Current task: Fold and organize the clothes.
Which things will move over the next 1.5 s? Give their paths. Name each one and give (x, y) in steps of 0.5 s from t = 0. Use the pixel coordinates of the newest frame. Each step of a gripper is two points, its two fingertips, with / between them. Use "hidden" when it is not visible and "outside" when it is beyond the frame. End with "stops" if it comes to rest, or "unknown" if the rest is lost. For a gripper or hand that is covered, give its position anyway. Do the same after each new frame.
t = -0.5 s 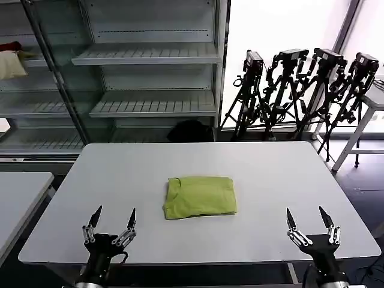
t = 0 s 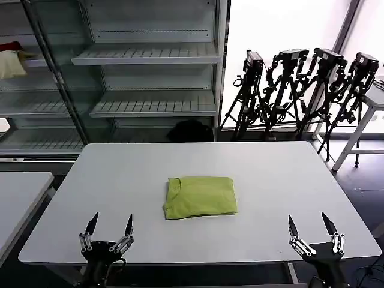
robot's left gripper: (101, 212)/(129, 213) (100, 217)/(129, 218) stops

